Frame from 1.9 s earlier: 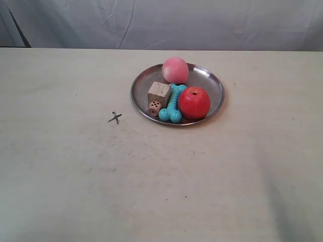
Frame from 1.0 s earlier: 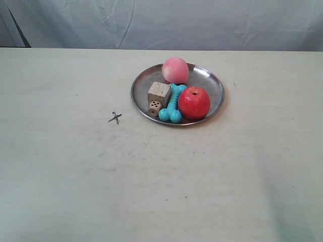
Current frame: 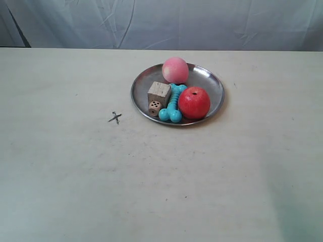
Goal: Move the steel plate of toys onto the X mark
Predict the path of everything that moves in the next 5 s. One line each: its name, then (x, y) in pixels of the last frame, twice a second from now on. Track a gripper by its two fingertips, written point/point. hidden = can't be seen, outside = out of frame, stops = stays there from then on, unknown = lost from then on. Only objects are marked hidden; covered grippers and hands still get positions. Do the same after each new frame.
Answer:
robot's left gripper: outside outside outside (91, 34)/(91, 34) (115, 45)/(115, 45) (127, 72)/(127, 72) (106, 62)/(106, 62) (98, 41)/(98, 41) outside outside (89, 49)/(90, 49)
robot's right gripper: outside outside (315, 7)/(315, 7) (221, 60)/(221, 60) (222, 65)/(222, 65) (226, 65)/(226, 65) (218, 88)/(218, 88) (219, 79)/(219, 79) (219, 64)/(220, 64) (202, 62)/(202, 62) (220, 68)/(221, 68)

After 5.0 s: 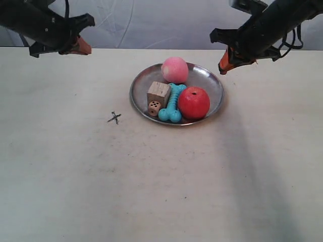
round steel plate of toys: (178, 94) (178, 94) (178, 94) (178, 94) (175, 93) (170, 97) (153, 103) (128, 109) (110, 120) stops
robot's left gripper: (89, 49)/(90, 49) (118, 87)/(122, 85) (121, 96)/(133, 89) (130, 99)/(141, 91) (132, 98)/(140, 93) (132, 98)/(134, 97) (113, 95)/(115, 94) (83, 98)/(84, 98) (53, 128)/(55, 128) (59, 127)/(62, 126) (55, 125)/(68, 120)
robot's right gripper: (220, 68)/(221, 68) (222, 92)/(227, 94) (219, 79)/(234, 85) (220, 89)/(230, 93) (209, 93)/(221, 101) (212, 102)/(213, 103) (198, 105)/(199, 105) (172, 114)/(174, 115) (153, 124)/(154, 125) (156, 122)/(157, 123) (155, 120)/(157, 120)

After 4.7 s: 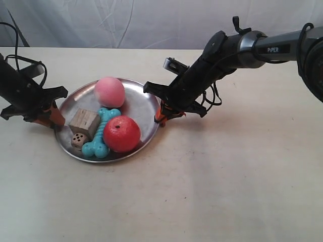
robot's left gripper: (57, 126)/(65, 123) (53, 124)/(66, 120) (52, 124)/(65, 120) (47, 103)/(61, 99) (33, 24)/(33, 24) (22, 7)/(22, 7) (27, 15)/(27, 15) (34, 23)/(34, 23) (33, 25)/(34, 25) (32, 24)/(32, 24) (37, 50)/(37, 50)
robot's right gripper: (156, 121)/(157, 121) (156, 119)/(157, 120) (157, 118)/(158, 118) (148, 112)/(169, 118) (189, 95)/(190, 95) outside outside outside outside outside outside

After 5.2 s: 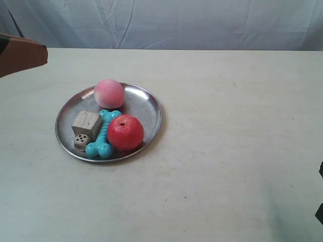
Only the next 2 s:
robot's left gripper: (35, 49)/(36, 49) outside outside outside outside

